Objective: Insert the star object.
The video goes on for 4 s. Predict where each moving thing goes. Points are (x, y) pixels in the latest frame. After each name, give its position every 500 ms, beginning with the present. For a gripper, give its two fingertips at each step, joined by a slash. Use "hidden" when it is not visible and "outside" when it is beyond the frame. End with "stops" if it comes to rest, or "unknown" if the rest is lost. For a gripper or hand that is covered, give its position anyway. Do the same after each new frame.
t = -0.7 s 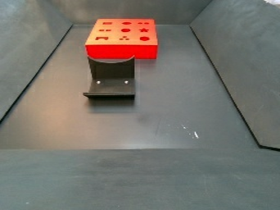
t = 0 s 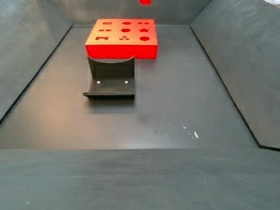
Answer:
red star peg: (145, 1) (142, 3) (141, 6) (143, 11) (144, 15) (144, 17) (144, 21) (144, 26) (145, 29)
robot gripper: outside outside outside (139, 2)/(149, 5) (140, 6)/(150, 8) (140, 8)/(151, 11) (140, 13)/(150, 15) (140, 18)/(150, 21) (141, 22)/(150, 25)

